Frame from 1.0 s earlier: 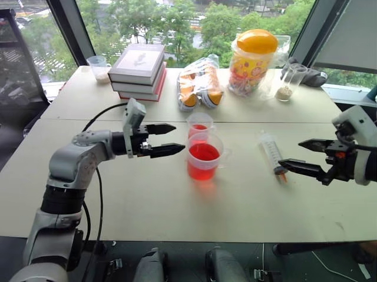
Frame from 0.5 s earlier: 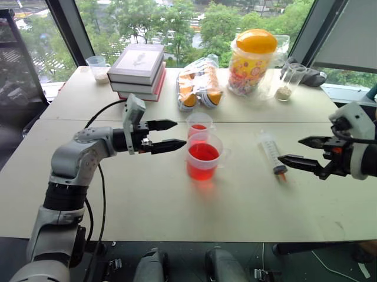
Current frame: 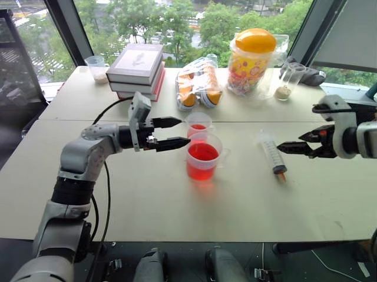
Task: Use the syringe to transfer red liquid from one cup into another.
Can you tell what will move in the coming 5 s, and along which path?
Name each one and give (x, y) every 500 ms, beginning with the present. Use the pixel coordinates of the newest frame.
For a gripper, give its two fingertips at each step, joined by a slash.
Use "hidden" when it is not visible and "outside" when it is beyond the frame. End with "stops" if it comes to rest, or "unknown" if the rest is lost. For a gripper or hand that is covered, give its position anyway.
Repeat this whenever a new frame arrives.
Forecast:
clear syringe with orange tip: (273, 155) (273, 155) (275, 153) (263, 105) (225, 89) (207, 130) (207, 133) (208, 133) (209, 132) (210, 130) (207, 129)
left gripper: (182, 121)/(191, 140) (184, 121)/(193, 141) (183, 122)/(193, 142) (183, 113)/(193, 133) (180, 101)/(188, 121) (188, 93)/(196, 114) (195, 94)/(201, 110) (202, 98)/(205, 108) (208, 99)/(209, 105) (208, 94)/(209, 99) (204, 86)/(207, 97)
right gripper: (276, 147)/(297, 137) (263, 149)/(269, 145) (260, 150)/(265, 145) (249, 100)/(257, 98) (211, 83)/(232, 77) (194, 126)/(212, 119) (194, 129)/(212, 122) stops

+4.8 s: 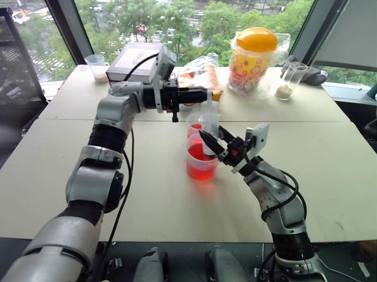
clear syringe with orange tip: (210, 129) (203, 128) (210, 119) (205, 109) (200, 98) (197, 93) (199, 94) (200, 93) (202, 92) (203, 86) (223, 68)
left gripper: (208, 92)/(209, 96) (198, 77)/(204, 97) (170, 94)/(178, 109) (181, 80)/(189, 96) (191, 65)/(201, 82) (199, 58)/(206, 70) (201, 61)/(203, 64) (199, 63)/(202, 68) (197, 65)/(200, 71) (178, 81)/(184, 95) (166, 100)/(173, 120)
right gripper: (199, 129)/(215, 122) (191, 130)/(208, 122) (199, 117)/(216, 109) (194, 106)/(211, 99) (189, 94)/(205, 89) (187, 89)/(202, 83) (188, 90)/(204, 84) (190, 87)/(205, 81) (191, 85)/(207, 79) (192, 80)/(209, 73) (214, 58)/(230, 55)

